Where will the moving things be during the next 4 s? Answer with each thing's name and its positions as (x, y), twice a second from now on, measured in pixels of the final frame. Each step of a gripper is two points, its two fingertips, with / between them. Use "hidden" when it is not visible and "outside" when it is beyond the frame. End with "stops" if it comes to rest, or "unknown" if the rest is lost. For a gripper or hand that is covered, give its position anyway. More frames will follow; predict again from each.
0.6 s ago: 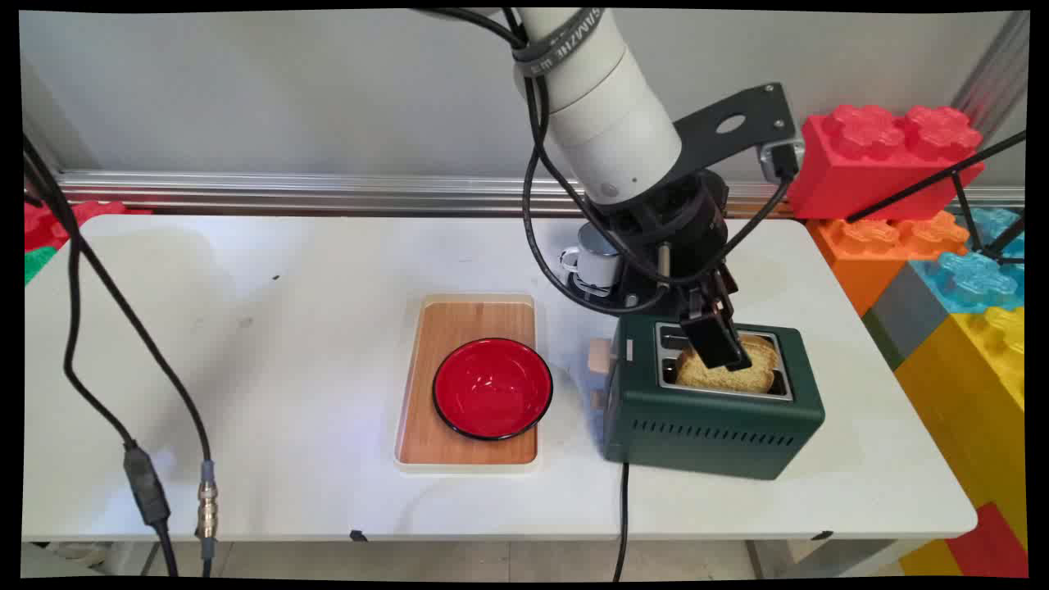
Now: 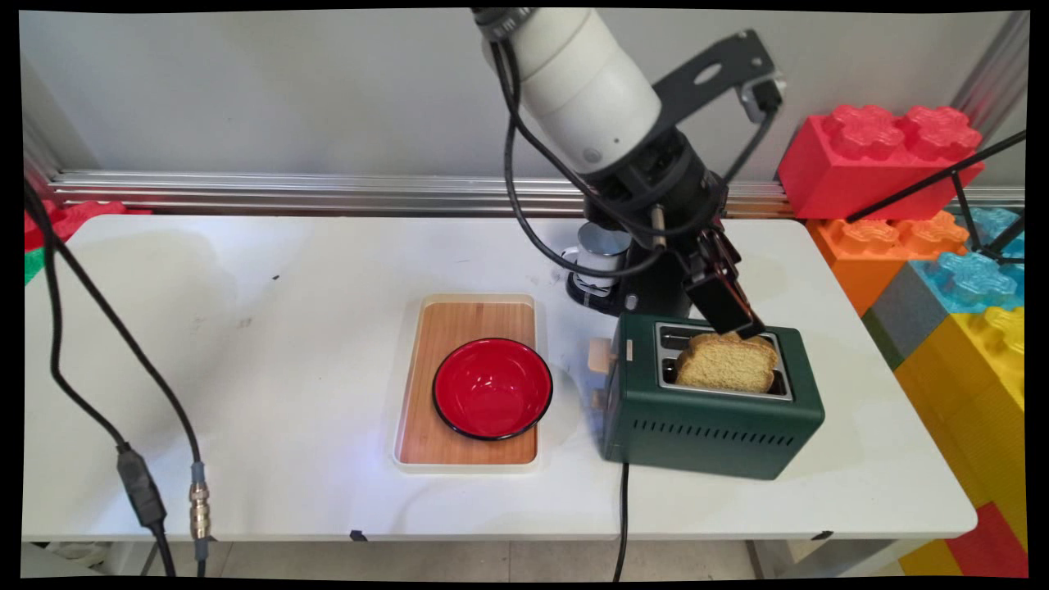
black robot gripper: (752, 333)/(734, 261) (699, 328)/(691, 260) (647, 324)/(647, 259) (610, 323)/(616, 267) (605, 329)/(610, 291) (600, 334)/(605, 315) (598, 342)/(602, 334) (600, 352)/(605, 344) (602, 363)/(607, 355)

